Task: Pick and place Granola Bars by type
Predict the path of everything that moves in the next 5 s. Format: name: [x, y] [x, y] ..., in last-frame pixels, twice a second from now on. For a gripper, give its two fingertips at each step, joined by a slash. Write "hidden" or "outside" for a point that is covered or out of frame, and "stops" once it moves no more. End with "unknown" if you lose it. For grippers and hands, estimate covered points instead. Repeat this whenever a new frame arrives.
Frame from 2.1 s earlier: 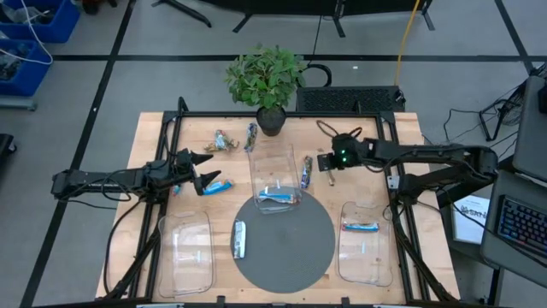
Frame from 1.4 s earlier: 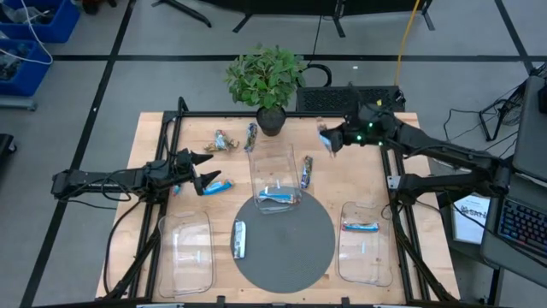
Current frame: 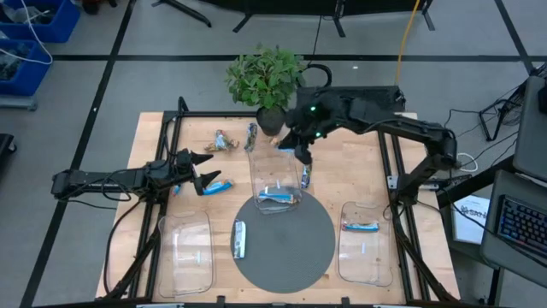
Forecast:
granola bar with blue label: [286, 145] [280, 158] [276, 171] [276, 182] [276, 191] [275, 193] [275, 192] [275, 190] stops
robot's right gripper: [280, 146]/[280, 146] [274, 158]/[274, 158] [268, 167]/[268, 167] [269, 173]/[269, 173] [270, 183]/[270, 183] [270, 188]/[270, 188] [270, 189]/[269, 183] [270, 188]/[268, 176] [263, 176]/[264, 162] [252, 165]/[256, 150] [251, 162]/[255, 148]

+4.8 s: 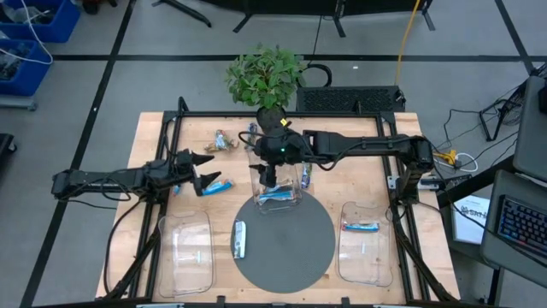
robot's left gripper: [215, 157]/[221, 173] [208, 143]/[216, 160] [205, 130]/[219, 139] [202, 120]/[220, 117] [179, 117]/[202, 114] [191, 119]/[213, 117] [195, 118]/[215, 116] [199, 126]/[219, 122] [208, 134]/[226, 127] [213, 137]/[228, 130] [213, 137]/[226, 132]
robot's right gripper: [251, 164]/[254, 149] [254, 153]/[259, 137] [285, 132]/[290, 114] [305, 130]/[309, 111] stops

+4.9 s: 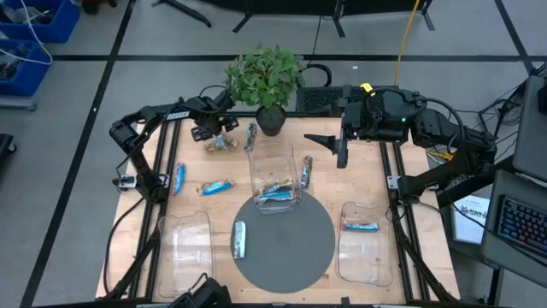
granola bar with red end: [221, 140] [221, 140] [221, 140] [221, 140] [219, 138] [210, 126] [205, 109] [211, 115] [228, 145] [242, 165] [247, 164]
robot's left gripper: [213, 137]/[226, 132] [214, 141]/[227, 137] [215, 142]/[227, 139] [219, 141]/[223, 140] [221, 140]/[222, 140] [209, 127]/[210, 127] [208, 99]/[209, 99] [212, 96]/[212, 97] [240, 139]/[240, 140] [255, 164]/[255, 165] [259, 159]/[259, 160]
robot's right gripper: [304, 134]/[307, 114] [304, 134]/[307, 114] [304, 133]/[307, 113] [304, 133]/[307, 113] [304, 133]/[307, 113] [304, 129]/[307, 108] [300, 130]/[303, 109] [284, 144]/[286, 125] [258, 158]/[261, 139] [254, 160]/[260, 141] [254, 162]/[260, 144]

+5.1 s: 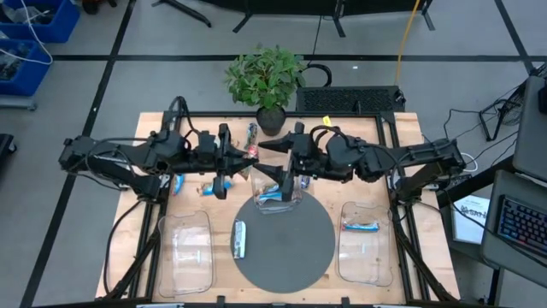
granola bar with red end: [248, 163] [251, 163] [253, 164] [254, 165] [261, 166] [297, 180] [339, 197] [364, 221] [362, 229] [361, 234] hidden
robot's left gripper: [260, 157]/[260, 158] [266, 160]/[266, 161] [265, 160]/[265, 161] [265, 161]/[265, 163] [263, 149]/[263, 169] [241, 137]/[240, 166] [222, 125]/[224, 152] [219, 121]/[224, 146] [219, 122]/[224, 147] [221, 128]/[225, 153] [222, 130]/[225, 155]
robot's right gripper: [254, 162]/[259, 144] [254, 162]/[259, 144] [256, 157]/[258, 151] [256, 158]/[256, 156] [261, 156]/[261, 155] [290, 156]/[290, 155] [332, 178]/[332, 176] [362, 213]/[362, 211] [361, 223]/[361, 222] [357, 224]/[357, 223] [353, 229]/[354, 228]

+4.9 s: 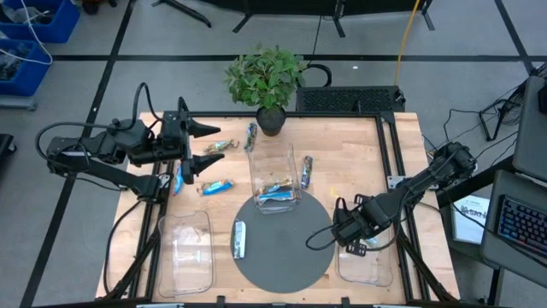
robot's left gripper: [222, 130]/[225, 155] [222, 130]/[225, 155] [222, 130]/[225, 155] [222, 130]/[225, 155] [222, 130]/[225, 155] [222, 131]/[225, 157] [223, 134]/[224, 160] [221, 144]/[224, 166] [207, 146]/[219, 159] [191, 147]/[210, 156] [175, 153]/[196, 160]
robot's right gripper: [356, 227]/[356, 226] [349, 231]/[349, 231] [350, 232]/[350, 231] [350, 232]/[350, 231] [349, 236]/[351, 228] [350, 242]/[355, 228] [346, 235]/[351, 223] [322, 218]/[323, 206] [309, 189]/[306, 174] [309, 174]/[306, 158] [310, 172]/[307, 155]

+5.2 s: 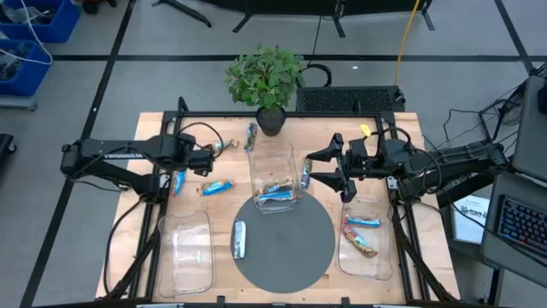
bright blue granola bar: [179, 179] [179, 179] [179, 179] [179, 179] [179, 179] [179, 179] [179, 179] [180, 179] [184, 181] [195, 170] [206, 159]
robot's left gripper: [175, 157]/[196, 164] [172, 163]/[193, 167] [174, 161]/[194, 166] [176, 163]/[196, 168] [172, 169]/[191, 173] [173, 170]/[192, 173] [175, 168]/[194, 171] [177, 169]/[195, 172] [188, 171]/[194, 172] [193, 172]/[194, 172] [210, 153]/[210, 153]

